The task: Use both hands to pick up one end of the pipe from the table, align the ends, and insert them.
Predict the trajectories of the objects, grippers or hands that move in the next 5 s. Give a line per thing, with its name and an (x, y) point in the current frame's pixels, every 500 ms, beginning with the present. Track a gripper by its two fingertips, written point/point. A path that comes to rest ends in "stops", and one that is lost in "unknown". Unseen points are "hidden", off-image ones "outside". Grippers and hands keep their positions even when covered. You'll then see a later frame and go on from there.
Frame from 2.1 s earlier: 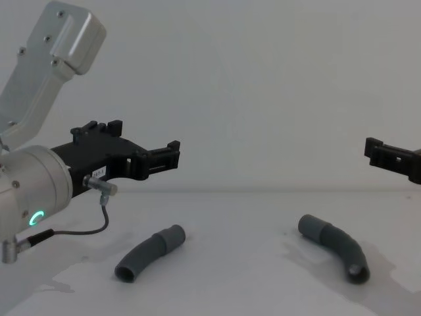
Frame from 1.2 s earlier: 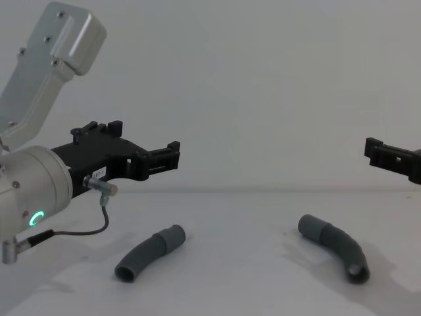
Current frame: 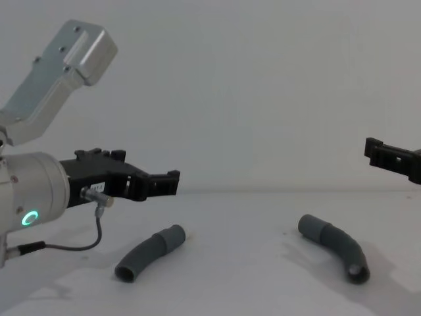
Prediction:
robot's left gripper: (123, 154)/(175, 176) (122, 185)/(168, 209) (129, 202)/(171, 228) (134, 216)/(175, 241) (139, 224)/(181, 247) (140, 224)/(182, 246) (138, 226)/(180, 247) (138, 227)/(180, 248) (144, 230)/(176, 246) (152, 234)/(166, 241) (152, 234)/(167, 241)

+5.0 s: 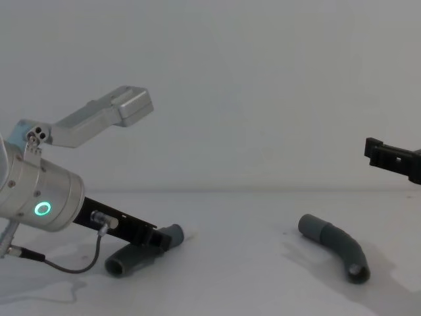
robot's right gripper: (369, 146)/outside (369, 146)/outside (353, 170)/(409, 157) (331, 213)/(382, 196) (322, 225)/(369, 209) (309, 233)/(354, 219) (303, 237)/(347, 224) (299, 241)/(343, 229) (300, 242)/(341, 231) (310, 240)/(332, 234) (316, 239)/(329, 236)

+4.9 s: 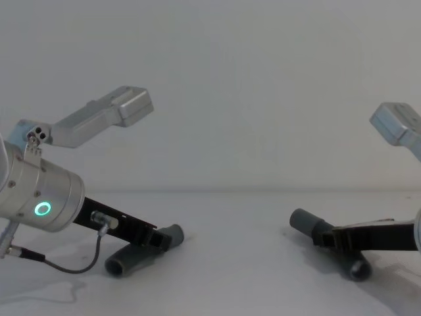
gray hose with white connector: (147, 248) (147, 248) (147, 248) (147, 248) (149, 242) (154, 229) (159, 215) (166, 200) (165, 197) (163, 200) (164, 204)
gray hose with gray cuff: (334, 240) (334, 240) (336, 220) (339, 187) (339, 184) (340, 202) (341, 217) (343, 221) (343, 231) (339, 241) (336, 244)
robot's left gripper: (152, 234)/(167, 241) (152, 234)/(167, 241) (152, 234)/(167, 241) (152, 234)/(167, 241) (152, 234)/(167, 241) (155, 224)/(169, 232) (166, 201)/(177, 211) (175, 185)/(184, 198) (174, 182)/(179, 198) (172, 184)/(174, 202) (173, 189)/(174, 207)
robot's right gripper: (316, 239)/(329, 236) (316, 239)/(329, 236) (319, 220)/(332, 217) (324, 176)/(337, 173) (318, 176)/(330, 171) (312, 200)/(321, 191) (315, 214)/(322, 203) (316, 218)/(322, 206) (315, 231)/(319, 217) (312, 241)/(316, 227) (308, 245)/(312, 231)

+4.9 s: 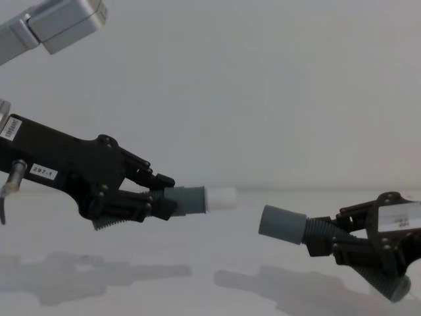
gray hose with white connector: (163, 203) (166, 205) (169, 207) (169, 210) (171, 211) (172, 213) stops
gray hose with gray cuff: (337, 244) (334, 244) (332, 242) (331, 241) (331, 241) (331, 241) (329, 240) (326, 239) (323, 239) (319, 235) (316, 232)
robot's left gripper: (173, 188)/(174, 206) (176, 190)/(177, 208) (179, 192)/(180, 210) (179, 194)/(180, 213) (180, 195)/(181, 213) (182, 198)/(182, 216) stops
robot's right gripper: (308, 244)/(313, 230) (306, 245)/(310, 231) (303, 242)/(308, 229) (303, 242)/(307, 228) (302, 241)/(307, 228) (302, 241)/(307, 228) (301, 242)/(305, 229) (298, 243)/(302, 230) (295, 240)/(299, 227) (291, 236)/(295, 223) (287, 232)/(291, 220)

